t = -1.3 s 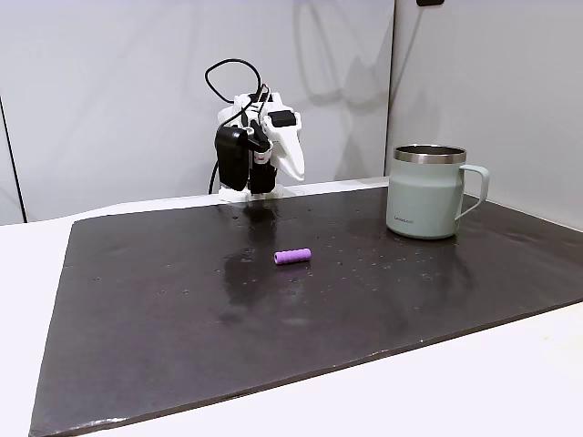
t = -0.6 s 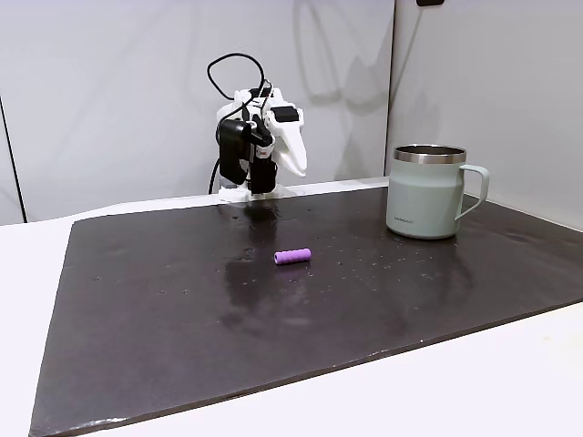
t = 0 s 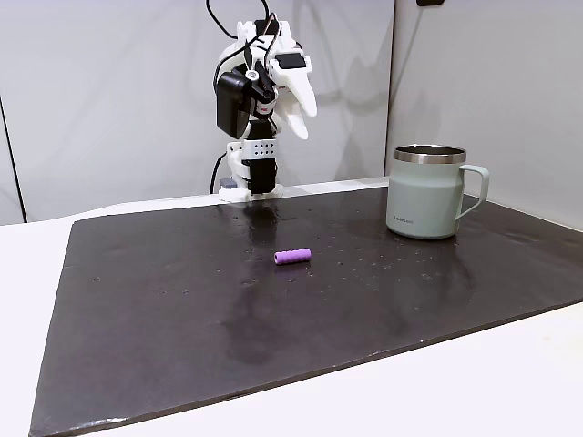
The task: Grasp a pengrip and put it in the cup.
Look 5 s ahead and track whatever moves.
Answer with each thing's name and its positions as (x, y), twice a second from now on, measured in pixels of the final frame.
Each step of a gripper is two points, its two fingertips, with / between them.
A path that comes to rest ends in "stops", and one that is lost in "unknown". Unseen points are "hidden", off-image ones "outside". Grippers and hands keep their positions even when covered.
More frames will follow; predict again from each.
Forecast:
purple pen grip: (292, 257) (292, 257) (292, 257) (292, 257) (292, 252) (284, 216) (291, 121) (351, 89) (408, 100) (430, 106) hidden
white robot gripper: (313, 116)/(305, 138) (296, 134)/(290, 155) (289, 203)/(282, 203) (292, 260)/(284, 247) (287, 258)/(285, 251) (279, 221)/(277, 216) (287, 124)/(285, 122) (349, 91)/(343, 93) (410, 102)/(402, 105) (432, 108)/(424, 111) (477, 80)/(427, 114)

